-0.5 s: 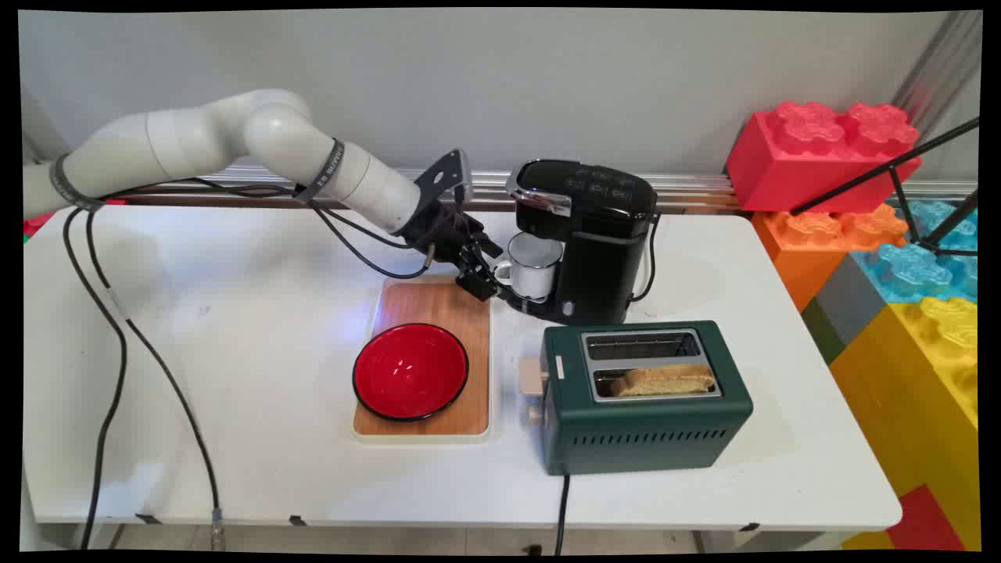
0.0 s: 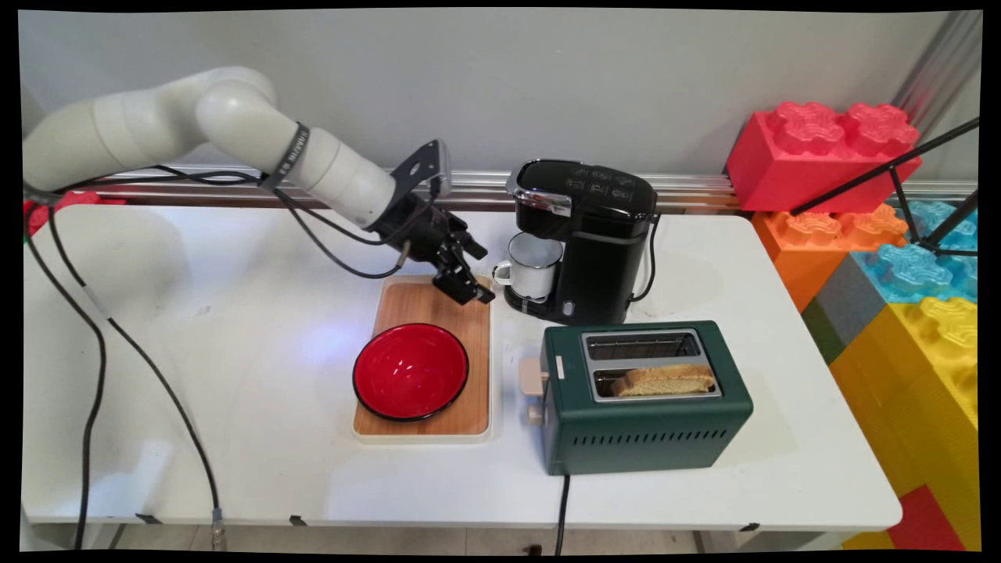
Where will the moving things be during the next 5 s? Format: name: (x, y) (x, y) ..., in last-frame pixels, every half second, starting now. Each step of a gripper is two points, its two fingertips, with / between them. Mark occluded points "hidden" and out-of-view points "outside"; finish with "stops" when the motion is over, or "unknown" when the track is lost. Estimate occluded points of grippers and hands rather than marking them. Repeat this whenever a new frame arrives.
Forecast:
beige toaster lever: (532, 375) (532, 375) (532, 375) (532, 375) (532, 375) (532, 375) (532, 375) (532, 376) (532, 378) (532, 387) (531, 396)
black robot gripper: (491, 299)/(483, 255) (478, 327)/(476, 277) (466, 355)/(468, 300) (454, 380)/(461, 322) (460, 361)/(464, 347) (472, 363)/(475, 356) (490, 369)/(495, 361) (513, 368)/(518, 360) (530, 372)/(534, 364) (532, 381)/(536, 373) (529, 389)/(534, 381)

